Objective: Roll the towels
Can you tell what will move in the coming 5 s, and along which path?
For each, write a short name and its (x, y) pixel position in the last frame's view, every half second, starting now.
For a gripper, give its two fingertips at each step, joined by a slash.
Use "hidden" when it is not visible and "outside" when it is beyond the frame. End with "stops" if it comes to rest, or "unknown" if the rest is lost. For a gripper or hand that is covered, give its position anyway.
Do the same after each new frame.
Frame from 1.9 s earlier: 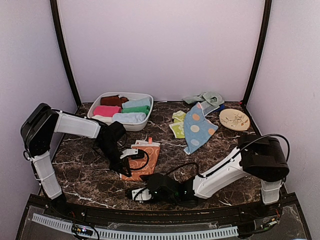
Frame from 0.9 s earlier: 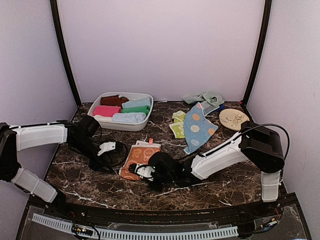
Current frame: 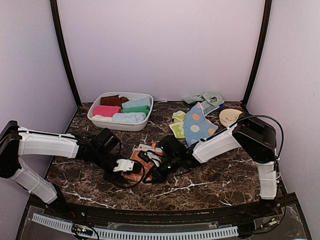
orange patterned towel: (142, 163) (142, 164) (143, 165) (145, 165) (145, 166) (143, 168) (138, 173) (138, 173) (138, 172) (139, 169) (140, 168)
robot's left gripper: (129, 174)/(127, 182) (130, 169)/(128, 178) (130, 178)/(129, 180) (131, 176)/(130, 184) (131, 178)/(131, 180) (127, 183)/(126, 184) (126, 188)/(126, 188) (126, 188)/(126, 188) (126, 187)/(125, 188) (115, 168)/(114, 176) (123, 172)/(120, 182)
robot's right gripper: (144, 182)/(144, 182) (144, 184)/(144, 184) (144, 184)/(144, 184) (145, 184)/(145, 184) (145, 184)/(145, 184) (160, 175)/(172, 162) (160, 185)/(168, 166) (143, 198)/(141, 187) (141, 188)/(140, 186) (142, 183)/(142, 183) (142, 181)/(143, 181)

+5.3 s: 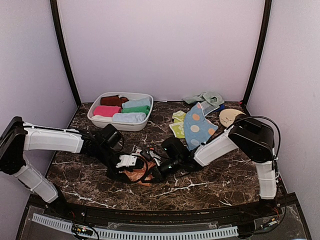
robot's left gripper: (132, 171)/(130, 181) (134, 176)/(133, 178) (130, 180)/(130, 180) (131, 180)/(130, 181) (130, 179)/(130, 181) (115, 163)/(114, 171) (119, 168)/(116, 181) (129, 166)/(127, 178) (130, 159)/(127, 173) (130, 171)/(129, 174) (129, 172)/(129, 172)
robot's right gripper: (143, 182)/(143, 182) (143, 183)/(144, 182) (154, 176)/(159, 168) (144, 193)/(144, 181) (141, 179)/(141, 178) (140, 176)/(141, 175) (137, 174)/(138, 174) (138, 174)/(138, 174) (140, 177)/(140, 177) (141, 177)/(141, 177) (151, 170)/(162, 164)

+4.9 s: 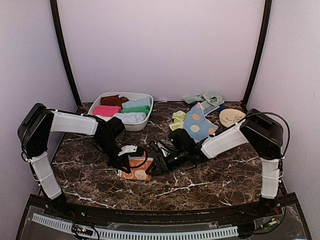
robot's left gripper: (129, 171)/(129, 172) (129, 172)/(129, 172) (129, 172)/(129, 173) (129, 172)/(129, 173) (127, 169)/(126, 172) (112, 158)/(112, 165) (121, 169)/(118, 179) (128, 167)/(127, 172) (133, 167)/(133, 169) stops
robot's right gripper: (147, 172)/(152, 171) (166, 141)/(185, 130) (151, 187)/(151, 169) (143, 179)/(141, 168) (139, 176)/(139, 173) (137, 177)/(138, 174) (136, 177)/(137, 176) (137, 177)/(138, 176) (149, 176)/(157, 167) (144, 192)/(144, 176) (138, 174)/(138, 165)

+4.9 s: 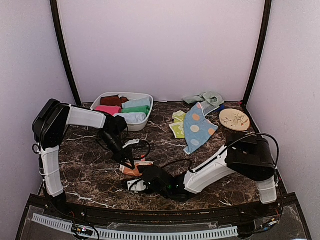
orange patterned towel: (137, 169) hidden (129, 163) (131, 159) (132, 153) (133, 141) (127, 128) (122, 127) (128, 126) (119, 122) (123, 121)
robot's left gripper: (134, 168)/(133, 169) (126, 158)/(124, 169) (111, 132)/(116, 149) (112, 141)/(116, 154) (123, 148)/(127, 154) (124, 135)/(127, 131) (124, 134)/(127, 129) (121, 129)/(121, 122) (102, 120)/(106, 116) (112, 123)/(114, 119) (109, 125)/(115, 121)
robot's right gripper: (140, 177)/(139, 167) (138, 170)/(138, 166) (135, 170)/(136, 167) (133, 163)/(135, 162) (133, 152)/(135, 152) (136, 140)/(138, 140) (128, 126)/(130, 126) (120, 123)/(122, 123) (134, 129)/(136, 129) (119, 120)/(121, 120) (129, 124)/(131, 124)

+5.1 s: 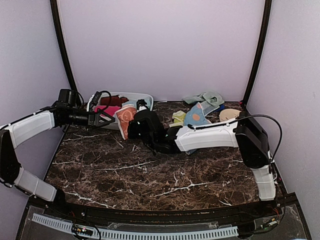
orange patterned towel: (126, 121) (122, 120) (117, 118) (116, 117) (115, 117) (113, 115) (112, 99) (105, 93) (109, 99) (110, 104) (110, 103)
robot's left gripper: (109, 123)/(115, 120) (113, 125)/(117, 120) (115, 124)/(118, 119) (113, 116)/(114, 110) (115, 121)/(115, 113) (115, 119)/(114, 115) (110, 96)/(113, 96) (105, 97)/(108, 101) (111, 93)/(112, 97) (112, 99)/(112, 103) (111, 91)/(112, 106)
robot's right gripper: (130, 123)/(133, 123) (121, 118)/(124, 118) (117, 120)/(119, 120) (113, 117)/(115, 117) (112, 122)/(114, 122) (109, 122)/(111, 121) (126, 115)/(135, 114) (153, 109)/(163, 107) (156, 117)/(166, 115) (159, 116)/(167, 116) (161, 118)/(170, 117)

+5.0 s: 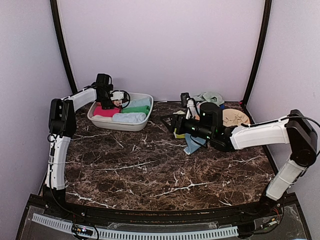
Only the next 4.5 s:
blue polka-dot towel: (198, 128) (198, 128) (198, 128) (198, 128) (198, 127) (190, 128) (175, 131) (169, 130) (166, 132) (162, 134)
lime green patterned towel: (178, 125) (178, 125) (178, 125) (178, 125) (178, 125) (182, 124) (188, 123) (190, 123) hidden hidden
robot's left gripper: (111, 91)/(112, 106) (107, 81)/(108, 98) (103, 76)/(107, 92) (103, 96)/(112, 106) (106, 112)/(114, 122) (99, 99)/(109, 110) (107, 111)/(112, 123) (125, 123)/(128, 138) (132, 119)/(135, 131) (133, 120)/(133, 120)
robot's right gripper: (161, 118)/(170, 117) (163, 116)/(172, 115) (174, 118)/(185, 118) (179, 139)/(190, 138) (189, 147)/(192, 147) (182, 112)/(182, 112) (159, 96)/(159, 96) (143, 105)/(143, 105) (135, 114)/(135, 114) (133, 112)/(134, 113)

